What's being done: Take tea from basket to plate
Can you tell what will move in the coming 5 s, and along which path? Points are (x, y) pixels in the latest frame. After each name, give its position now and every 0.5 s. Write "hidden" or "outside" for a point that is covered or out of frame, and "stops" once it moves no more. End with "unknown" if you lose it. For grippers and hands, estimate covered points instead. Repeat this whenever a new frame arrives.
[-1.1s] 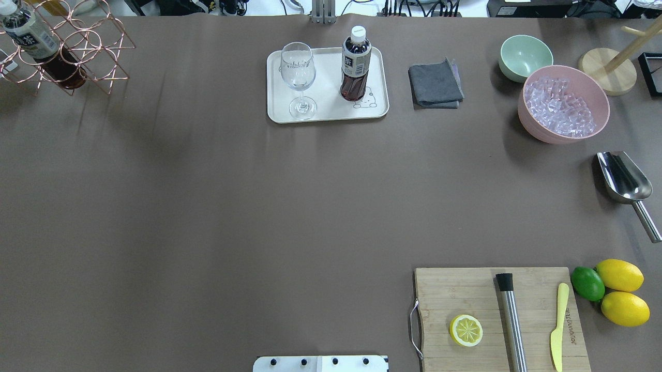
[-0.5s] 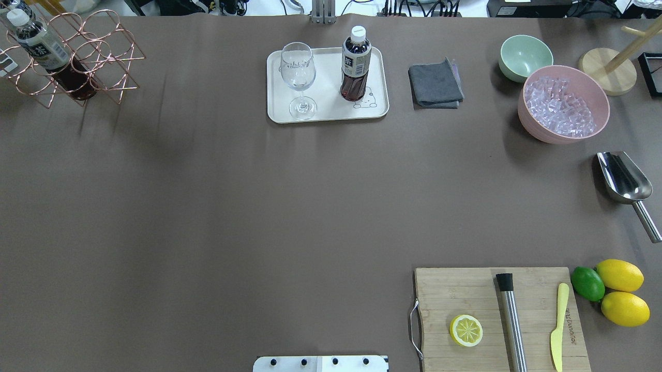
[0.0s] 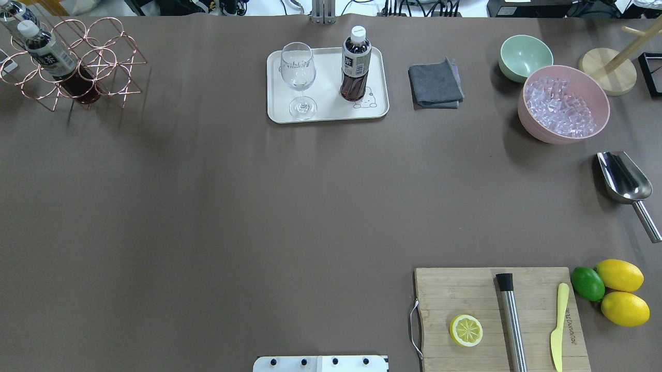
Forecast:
tea bottle with white cap: (61, 65) (63, 72) (65, 72) (65, 74) stops
tea bottle with white cap: (30, 32) (35, 39) (36, 39) (35, 41) stops

